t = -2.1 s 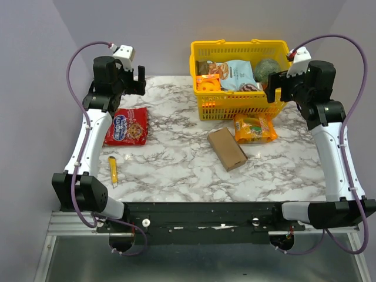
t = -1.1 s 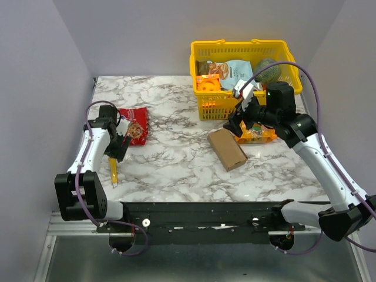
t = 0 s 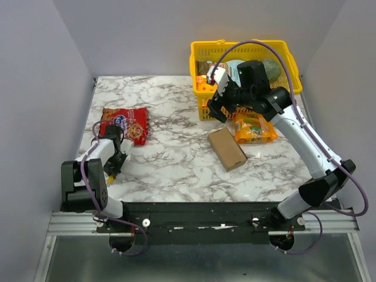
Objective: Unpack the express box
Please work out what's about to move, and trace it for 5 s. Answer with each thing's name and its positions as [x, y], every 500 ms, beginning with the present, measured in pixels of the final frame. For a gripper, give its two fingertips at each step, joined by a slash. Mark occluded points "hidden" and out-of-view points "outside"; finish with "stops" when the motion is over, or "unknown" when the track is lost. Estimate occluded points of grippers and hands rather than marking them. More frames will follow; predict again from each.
yellow utility knife: [115, 170] [121, 164] [128, 161] [134, 156] [158, 136] [188, 120] [190, 118] [193, 114] [197, 110] [199, 109] [204, 108]
robot's left gripper: [113, 176]/[115, 177] [121, 168]/[121, 168] [126, 166]/[126, 166] [129, 165]/[129, 165] [162, 137]/[162, 137] [187, 127]/[187, 127] [189, 123]/[189, 123] [191, 117]/[192, 121] [194, 120]/[195, 121] [194, 117]/[194, 118] [200, 119]/[200, 120]
robot's right gripper: [208, 114]/[217, 96] [210, 118]/[219, 101] [214, 124]/[224, 107] [214, 125]/[224, 108] [205, 124]/[211, 106] [196, 119]/[198, 103] [194, 116]/[194, 112] [202, 110]/[202, 110] [203, 109]/[203, 109] [215, 101]/[216, 86] [212, 119]/[213, 106]

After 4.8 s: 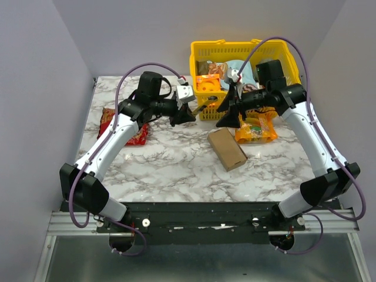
yellow utility knife: [201, 109] [207, 107] [211, 106] [212, 105] [212, 105] [212, 105] [212, 105] [212, 105] [213, 105] [213, 107] [228, 105]
robot's left gripper: [196, 118]/[196, 119] [203, 117]/[204, 118] [209, 115]/[209, 116] [210, 116]/[210, 117] [210, 116]/[210, 117] [210, 116]/[210, 117] [210, 116]/[210, 117] [210, 116]/[210, 117] [210, 116]/[210, 117] stops
robot's right gripper: [216, 124]/[216, 111] [209, 118]/[210, 105] [207, 116]/[207, 106] [207, 114]/[208, 107] [208, 116]/[208, 105] [208, 117]/[209, 106] [209, 114]/[209, 103] [209, 113]/[209, 104] [209, 112]/[209, 106] [210, 111]/[210, 109] [212, 113]/[212, 110]

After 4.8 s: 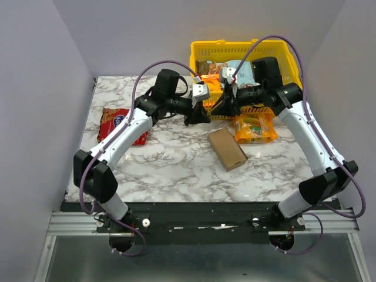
yellow utility knife: [214, 109] [248, 100] [271, 107] [272, 128] [265, 129] [255, 126] [241, 114] [225, 106] [211, 118] [207, 126] [207, 134]
brown cardboard box: [227, 149] [227, 149] [227, 149] [227, 149] [221, 151] [208, 155] [201, 158] [201, 158] [202, 158] [204, 160] [205, 159]
robot's left gripper: [210, 119]/[210, 120] [203, 113]/[207, 122] [217, 140]/[219, 153] [224, 135]/[233, 144] [218, 141]/[226, 150] [197, 150]/[204, 161] [174, 123]/[184, 131] [182, 139]/[190, 144] [186, 140]/[194, 142] [190, 142]/[197, 144] [191, 141]/[198, 143]
robot's right gripper: [211, 113]/[211, 110] [224, 103]/[225, 101] [270, 106]/[272, 105] [270, 128]/[273, 127] [262, 127]/[265, 126] [254, 127]/[256, 126] [240, 96]/[242, 94] [222, 100]/[224, 99] [206, 119]/[208, 118] [203, 126]/[205, 124] [205, 134]/[207, 133]

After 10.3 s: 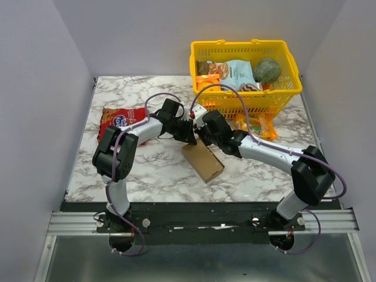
yellow utility knife: hidden hidden hidden [211, 146] [218, 151] [222, 151] [223, 143] [221, 130] [213, 128] [211, 128] [211, 125]
robot's left gripper: [192, 142]/[195, 143] [191, 142]/[194, 143] [191, 142]/[194, 142] [191, 142]/[194, 142] [191, 141]/[193, 141] [190, 140]/[193, 140] [188, 137]/[190, 137] [186, 127]/[191, 132] [192, 126]/[195, 136] [196, 128]/[197, 133] [198, 132]/[199, 137]
robot's right gripper: [200, 135]/[202, 134] [201, 137]/[203, 136] [206, 141]/[208, 140] [211, 147]/[213, 145] [219, 157]/[220, 155] [221, 159]/[223, 158] [222, 137]/[223, 135] [220, 128]/[221, 126] [209, 130]/[209, 128] [208, 131]/[208, 128] [208, 127]/[208, 124]

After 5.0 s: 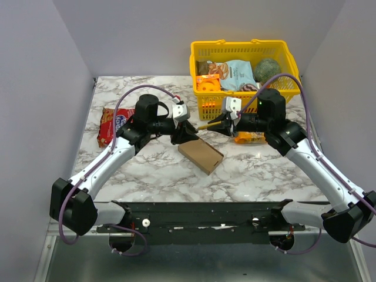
yellow utility knife: [211, 125] [211, 125] [211, 128] [218, 126] [213, 122] [211, 118] stops
robot's left gripper: [198, 132]/[199, 137] [200, 130]/[200, 130] [197, 134]/[197, 134] [179, 149]/[179, 149] [191, 129]/[193, 133] [197, 120]/[198, 123] [198, 128]/[198, 131] [198, 126]/[198, 128] stops
robot's right gripper: [208, 127]/[208, 124] [207, 127]/[208, 124] [208, 130]/[208, 127] [215, 128]/[215, 125] [209, 124]/[210, 121] [208, 120]/[209, 117] stops

